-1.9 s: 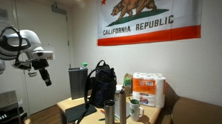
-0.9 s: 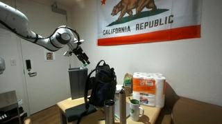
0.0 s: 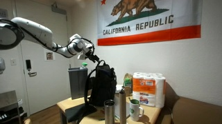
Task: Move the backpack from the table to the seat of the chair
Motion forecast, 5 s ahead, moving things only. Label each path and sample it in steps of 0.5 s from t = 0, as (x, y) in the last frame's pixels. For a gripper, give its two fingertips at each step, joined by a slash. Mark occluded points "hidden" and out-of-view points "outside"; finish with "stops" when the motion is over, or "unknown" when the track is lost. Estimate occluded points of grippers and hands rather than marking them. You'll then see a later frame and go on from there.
black backpack: (102, 86) (102, 86) (102, 86) (102, 86) (101, 86) (97, 87) (89, 87) (82, 86) (74, 85) (67, 89) (65, 97)
gripper: (100, 63)/(95, 62) (102, 63)/(98, 63) (103, 62)/(102, 62) (103, 63)/(103, 63) (101, 61)/(101, 61) (98, 59)/(97, 59) (93, 57)/(92, 57) (89, 53)/(89, 53) (81, 47)/(81, 47) (70, 46)/(69, 47) (66, 52)/(65, 52)

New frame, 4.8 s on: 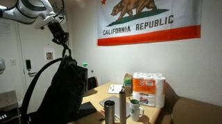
black backpack: (62, 95) (66, 101) (63, 105) (54, 108) (47, 114) (47, 118) (49, 121) (55, 122) (60, 122) stops
gripper: (67, 48)/(67, 48) (60, 60)/(59, 60) (50, 66)/(49, 66) (30, 71)/(28, 71) (21, 81)/(19, 81) (26, 96)/(24, 96) (36, 105)/(34, 105) (38, 111)/(37, 110) (43, 110)/(35, 109) (51, 100)/(35, 100) (55, 89)/(43, 89)

